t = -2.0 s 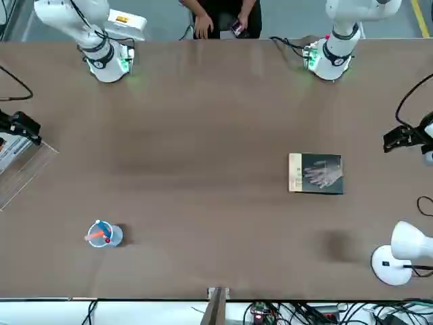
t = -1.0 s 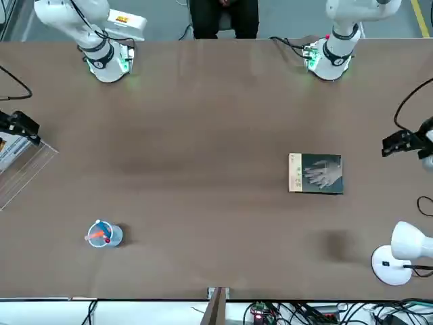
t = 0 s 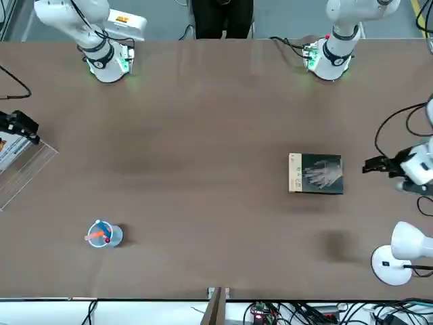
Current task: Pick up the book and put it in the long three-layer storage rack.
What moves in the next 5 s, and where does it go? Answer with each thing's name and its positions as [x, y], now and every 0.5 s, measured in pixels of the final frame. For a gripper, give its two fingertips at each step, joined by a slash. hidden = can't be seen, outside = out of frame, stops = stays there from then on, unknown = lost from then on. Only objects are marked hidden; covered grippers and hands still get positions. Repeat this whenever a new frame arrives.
right gripper: [363, 165]/[363, 172] [355, 162]/[358, 167] [349, 158]/[357, 162] [345, 159]/[363, 166] [347, 165]/[362, 175] [346, 170]/[359, 180] [345, 173]/[357, 183] [344, 175]/[354, 186] [340, 176]/[348, 186] [337, 176]/[345, 187] [334, 177]/[342, 187]

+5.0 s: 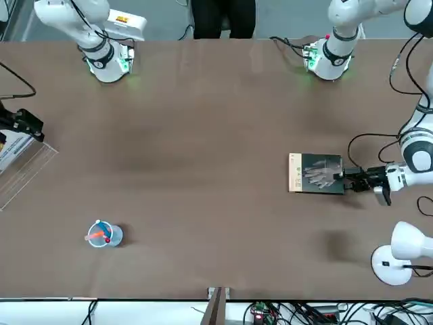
right gripper: [334, 177]/[342, 187] [333, 177]/[341, 187] [332, 177]/[340, 187] [332, 177]/[340, 187] [331, 177]/[339, 187] [330, 177]/[338, 187] [330, 177]/[337, 187] [330, 178]/[335, 185] stops

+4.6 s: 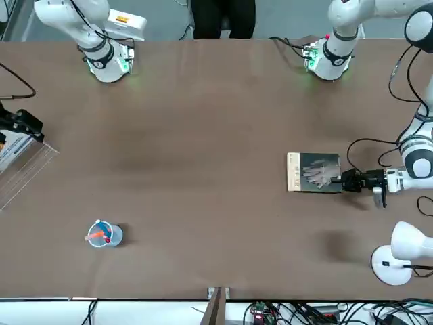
dark green book with hands on the cover: [314, 173] [314, 173] [315, 174] [312, 173] [304, 169] [288, 164] [268, 160] [245, 157] [221, 155] [201, 156] [190, 162]
left gripper: [43, 142]/[5, 142] [43, 142]/[5, 142] [43, 142]/[5, 142] [43, 142]/[5, 142] [43, 142]/[5, 142] [43, 142]/[5, 142] [43, 142]/[5, 142] [43, 144]/[5, 144] [44, 147]/[6, 147] [48, 154]/[11, 155] [59, 166]/[25, 167]
right gripper: [331, 180]/[332, 183] [332, 180]/[333, 183] [333, 180]/[334, 182] [331, 179]/[332, 182] [324, 178]/[324, 181] [309, 176]/[310, 179] [290, 173]/[291, 176] [267, 171]/[268, 173] [244, 168]/[245, 171] [224, 168]/[225, 171] [214, 171]/[215, 174]

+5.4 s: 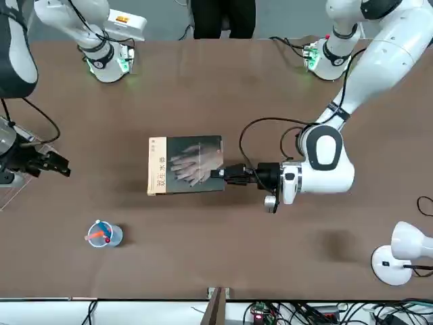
dark green book with hands on the cover: [185, 165] [175, 167] [166, 164] [164, 164] [161, 163] [158, 160] stops
left gripper: [69, 175]/[38, 176] [70, 175]/[47, 175] [78, 173]/[65, 177] [73, 174]/[66, 176] [81, 176]/[80, 178] [86, 178]/[92, 180] [91, 179]/[100, 180] [96, 177]/[106, 178] [105, 172]/[114, 174] [112, 168]/[120, 170] [115, 163]/[124, 166]
right gripper: [210, 174]/[212, 176] [199, 173]/[200, 175] [189, 169]/[191, 172] [188, 170]/[189, 173] [186, 169]/[187, 172] [183, 167]/[184, 169] stops

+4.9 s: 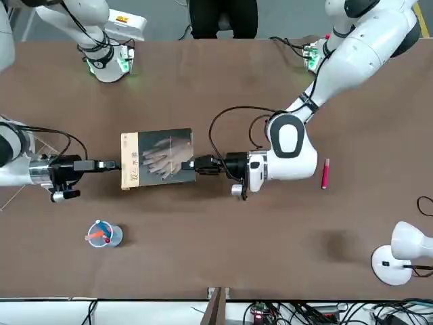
dark green book with hands on the cover: [158, 158] [158, 159] [158, 159] [158, 159] [158, 159] [156, 160] [149, 162] [134, 169] [116, 175] [97, 181] [74, 178]
left gripper: [114, 165]/[123, 167] [119, 159]/[127, 162] [123, 154]/[131, 158] [128, 151]/[134, 156] [135, 150]/[136, 153] [134, 153]/[134, 155] [127, 155]/[126, 157] [112, 160]/[111, 162] [95, 165]/[94, 167] [77, 170]/[77, 172] [57, 167]/[56, 169]
right gripper: [181, 165]/[183, 168] [182, 166]/[183, 168] [182, 166]/[183, 169] [182, 166]/[183, 169] [182, 166]/[183, 169] [181, 166]/[183, 169] [180, 165]/[182, 169] [182, 166]/[185, 172] [186, 170]/[192, 178] [198, 173]/[208, 183] [223, 175]/[236, 185]

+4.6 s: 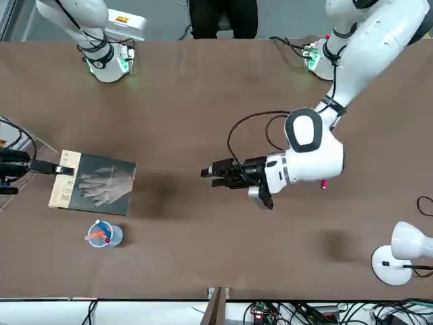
dark green book with hands on the cover: [93, 183] [69, 177] [45, 170] [22, 162] [8, 157] [2, 155] [0, 154] [0, 153] stops
left gripper: [74, 171]/[73, 173] [52, 166]/[52, 168] [31, 161]/[30, 163] outside outside outside outside outside outside outside outside
right gripper: [201, 174]/[212, 183] [228, 175]/[243, 186] [256, 176]/[273, 188] [282, 176]/[301, 186] [295, 175]/[315, 185] [308, 179]/[328, 188] [324, 184]/[344, 191] [335, 186]/[355, 192] [342, 184]/[363, 191] [349, 178]/[371, 183] [355, 162]/[380, 165]

